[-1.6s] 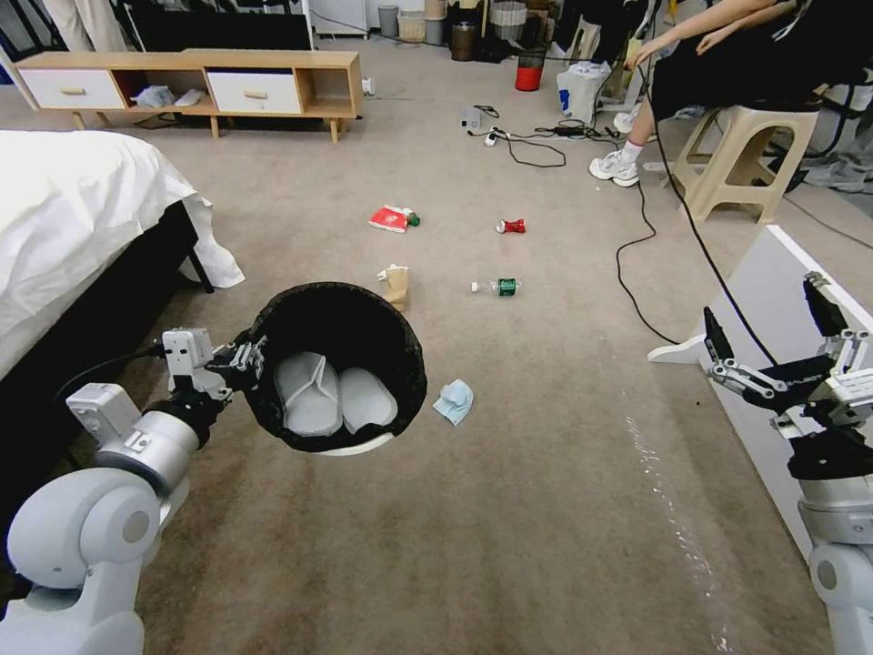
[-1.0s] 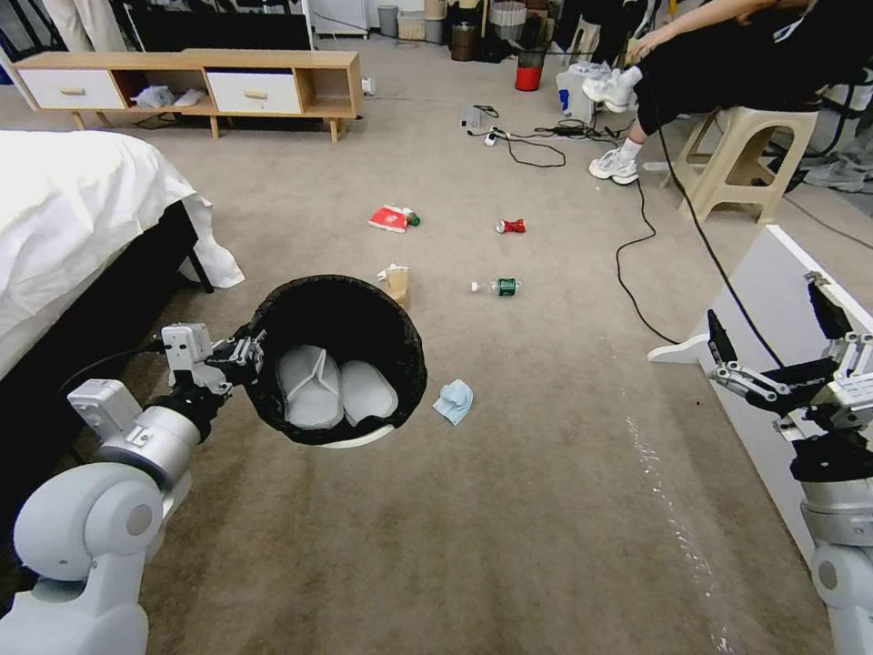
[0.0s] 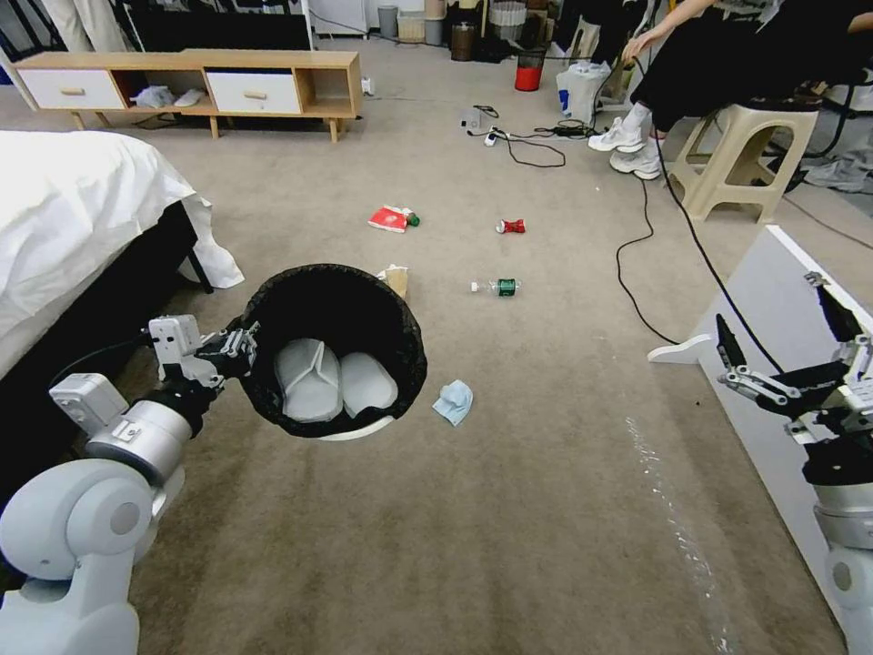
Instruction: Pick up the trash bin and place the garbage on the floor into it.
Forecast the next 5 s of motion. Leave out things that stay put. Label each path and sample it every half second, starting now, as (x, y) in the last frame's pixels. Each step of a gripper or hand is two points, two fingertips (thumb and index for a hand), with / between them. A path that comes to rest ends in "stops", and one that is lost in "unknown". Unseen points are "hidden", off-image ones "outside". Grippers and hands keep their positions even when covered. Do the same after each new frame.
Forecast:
light blue face mask: (454, 401) (454, 408) (455, 416) (456, 428) (459, 441) (462, 457) (463, 478) (465, 505) (467, 533) (469, 566) (472, 594)
clear plastic bottle with green label: (498, 287) (499, 291) (500, 295) (502, 302) (505, 310) (508, 320) (510, 332) (514, 346) (518, 361) (521, 377) (525, 392)
human hand: (630, 55)/(623, 63) (631, 59)/(624, 67) (634, 64)/(626, 73) (640, 76)/(632, 85) (647, 87)/(639, 95) (654, 93)/(646, 101) (661, 97)/(654, 105) (673, 103)/(666, 111) (684, 112)/(675, 120) (692, 120)/(683, 127) (700, 124)/(692, 131)
robot's right gripper: (824, 295)/(723, 321) (837, 299)/(733, 324) (844, 298)/(738, 323) (840, 298)/(735, 324) (837, 298)/(733, 325) (840, 296)/(734, 324) (836, 296)/(731, 325) (834, 295)/(729, 324) (830, 297)/(726, 326) (834, 296)/(729, 326) (850, 292)/(740, 320)

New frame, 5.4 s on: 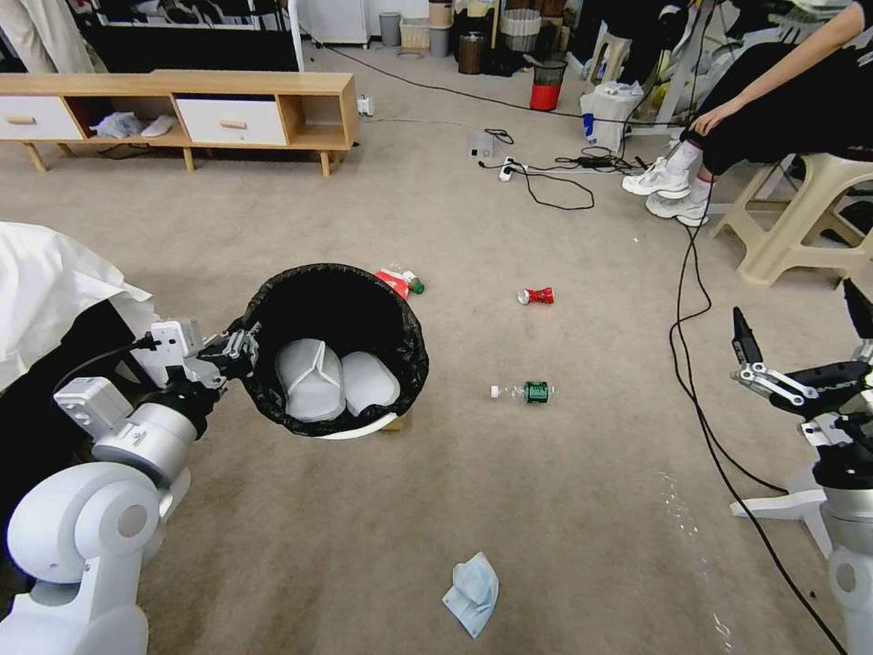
trash bin with black liner: (336, 351) (336, 354) (334, 357) (333, 360) (334, 365) (336, 367) (337, 369) stops
human hand: (700, 124)/(692, 131) (700, 124)/(692, 131) (702, 122)/(694, 129) (705, 120)/(696, 125) (703, 120)/(695, 125) (704, 123)/(696, 130) (698, 125)/(690, 131) (692, 126)/(684, 132) (693, 115)/(685, 121) (703, 84)/(696, 91) (711, 74)/(704, 81)
robot's left gripper: (257, 313)/(261, 312) (259, 317)/(263, 316) (258, 321)/(262, 321) (260, 325)/(264, 324) (264, 332)/(267, 331) (264, 334)/(268, 333) (265, 338)/(268, 337) stops
robot's right gripper: (853, 287)/(743, 314) (759, 285)/(673, 308) (656, 395)/(597, 412) (633, 457)/(583, 478) (583, 491)/(545, 524) (559, 517)/(534, 566) (545, 532)/(525, 585) (532, 530)/(512, 580) (515, 525)/(496, 573) (508, 538)/(492, 588) (505, 545)/(490, 595)

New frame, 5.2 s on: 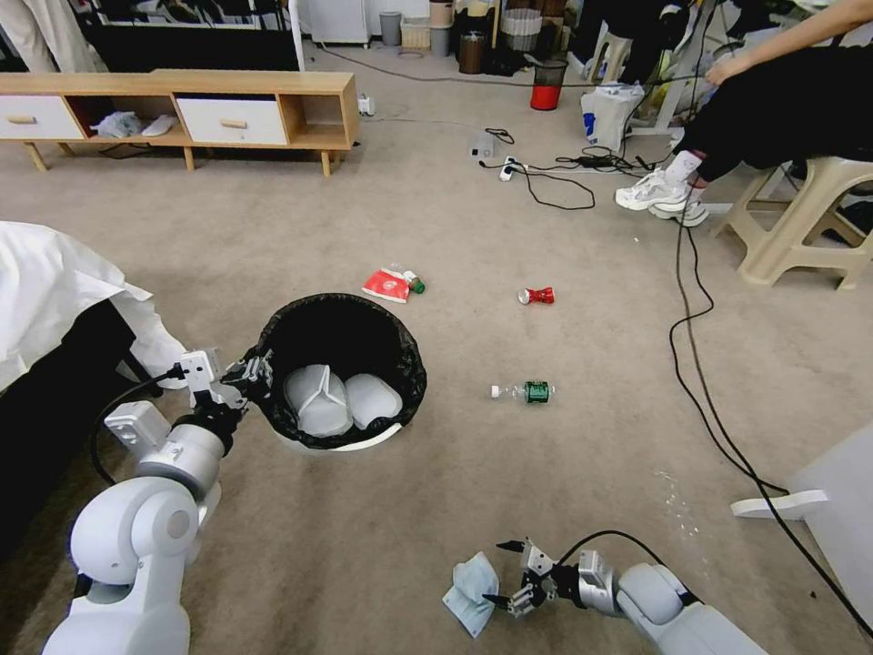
trash bin with black liner: (341, 372) (344, 374) (344, 374) (344, 373) (343, 372) (340, 371) (337, 375) (334, 379) (353, 396) (397, 411) (454, 421)
light blue face mask: (472, 594) (471, 593) (467, 592) (467, 587) (469, 582) (488, 542) (545, 473) (610, 398) (567, 324) (521, 334) (501, 372)
human hand: (713, 75)/(707, 82) (707, 79)/(701, 87) (697, 100)/(691, 108) (684, 133)/(679, 141) (686, 136)/(680, 144) (685, 133)/(680, 141) (687, 119)/(682, 127) (690, 102)/(685, 111) (693, 82)/(688, 90) (687, 83)/(683, 91) (687, 85)/(682, 93)
robot's left gripper: (269, 342)/(272, 341) (271, 343)/(275, 342) (270, 343)/(274, 342) (270, 343)/(274, 342) (271, 342)/(275, 341) (268, 341)/(272, 340) (266, 338)/(270, 338) (263, 346)/(267, 346) (282, 360)/(285, 360) (323, 367)/(327, 367) (392, 367)/(396, 367)
robot's right gripper: (502, 545)/(487, 595) (490, 547)/(476, 598) (483, 550)/(470, 602) (481, 556)/(474, 586) (479, 566)/(479, 568) (492, 531)/(492, 531) (560, 480)/(559, 480) (628, 395)/(627, 396) (591, 294)/(591, 294) (550, 318)/(550, 319) (527, 361)/(527, 361)

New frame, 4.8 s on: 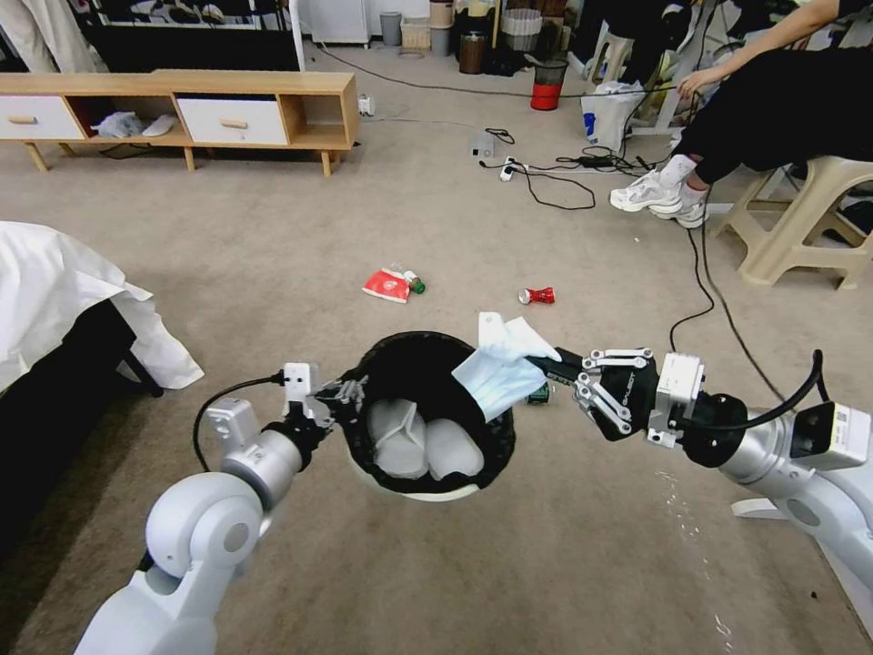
trash bin with black liner: (431, 416) (483, 428) (514, 439) (515, 439) (508, 435) (484, 420) (437, 389) (390, 358) (360, 375) (348, 379) (347, 378)
light blue face mask: (503, 364) (500, 380) (502, 382) (500, 397) (491, 435) (468, 447) (423, 418) (379, 389) (349, 402) (339, 403) (339, 403)
clear plastic bottle with green label: (525, 392) hidden hidden hidden hidden hidden hidden (525, 392) (525, 392) (526, 395) (537, 437)
human hand: (683, 87)/(679, 95) (689, 85)/(684, 93) (686, 98)/(681, 106) (687, 104)/(682, 112) (687, 104)/(680, 112) (685, 105)/(679, 113) (684, 107)/(677, 116) (682, 110)/(675, 118) (679, 116)/(672, 124) (678, 118)/(671, 127) (696, 126)/(689, 134)
robot's left gripper: (365, 368)/(369, 368) (420, 374)/(423, 374) (446, 384)/(450, 384) (446, 384)/(449, 384) (443, 383)/(447, 383) (431, 375)/(434, 375) (393, 354)/(396, 354) (311, 317)/(315, 317) (284, 333)/(288, 332) (270, 334)/(274, 333) (271, 333)/(275, 332)
robot's right gripper: (532, 349)/(532, 350) (528, 366)/(527, 366) (529, 368)/(528, 369) (531, 364)/(523, 381) (542, 339)/(513, 396) (550, 332)/(513, 404) (594, 283)/(541, 342) (711, 244)/(634, 266) (727, 264)/(649, 281) (736, 288)/(659, 297) (735, 285)/(658, 295)

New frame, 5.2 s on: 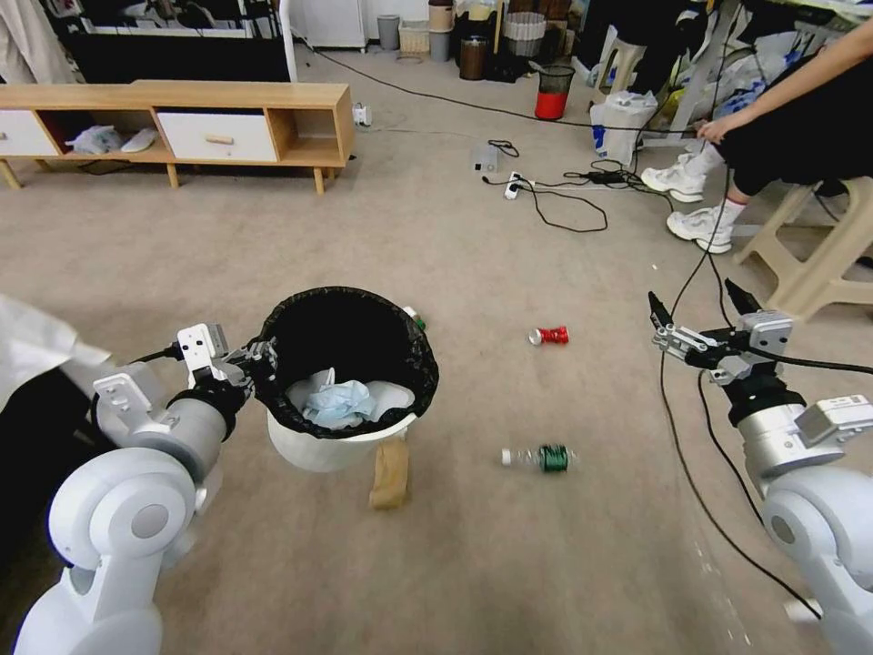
clear plastic bottle with green label: (542, 457) (567, 559) (577, 591) stops
human hand: (705, 130)/(698, 138) (761, 119)/(752, 126) (791, 105)/(782, 111) (788, 109)/(779, 114) (775, 115)/(762, 119) (780, 128)/(769, 135) (791, 134)/(783, 142) (788, 130)/(780, 139) stops
robot's right gripper: (733, 285)/(657, 295) (733, 282)/(655, 295) (723, 287)/(647, 303) (687, 317)/(619, 339) (617, 391)/(582, 441) (605, 463)/(596, 526) (605, 505)/(606, 570) (588, 532)/(593, 596) (568, 531)/(575, 592) (556, 537)/(564, 596) (552, 546)/(560, 604)

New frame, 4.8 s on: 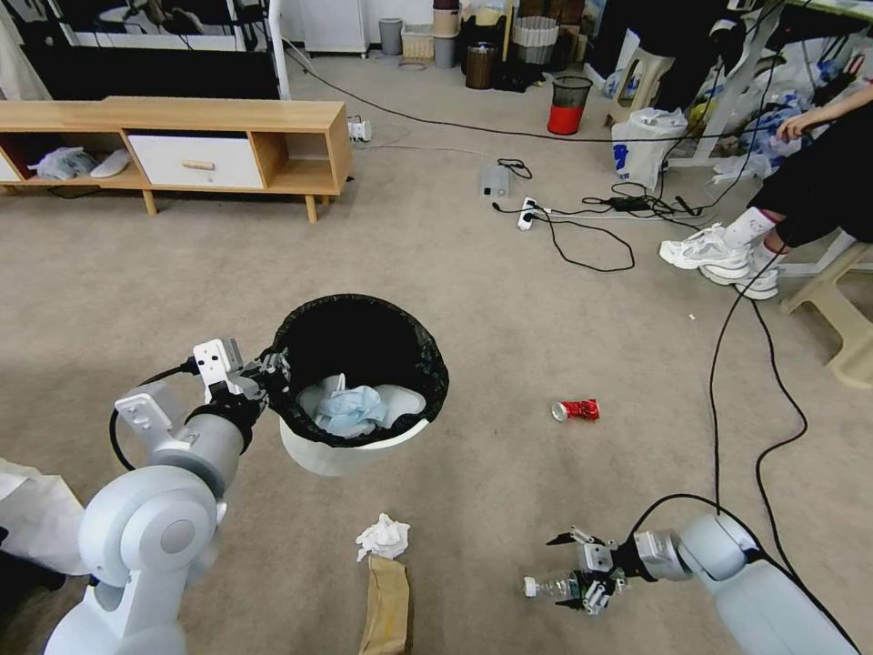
trash bin with black liner: (359, 385) (357, 383) (359, 385) (359, 385) (360, 385) (362, 385) (359, 386) (360, 394) (401, 397) (442, 400) (471, 403)
light blue face mask: (351, 408) (349, 407) (351, 408) (351, 408) (352, 408) (355, 408) (351, 411) (349, 419) (389, 422) (429, 425) (456, 429)
clear plastic bottle with green label: (576, 588) (576, 588) (576, 583) (574, 571) (572, 559) (578, 512) (591, 460) (592, 362) (577, 337) (562, 313) (554, 302)
robot's left gripper: (284, 343)/(288, 342) (282, 343)/(286, 342) (283, 344)/(287, 342) (285, 344)/(289, 343) (285, 343)/(289, 342) (287, 343)/(290, 342) (285, 345)/(289, 344) (285, 352)/(289, 351) (318, 348)/(322, 347) (363, 350)/(367, 349) (429, 359)/(432, 359)
robot's right gripper: (553, 542)/(561, 601) (555, 549)/(562, 607) (559, 544)/(563, 599) (544, 552)/(547, 593) (550, 554)/(551, 576) (562, 507)/(561, 521) (574, 446)/(570, 460) (575, 345)/(564, 360) (563, 295)/(552, 313) (533, 278)/(521, 300) (527, 297)/(517, 318)

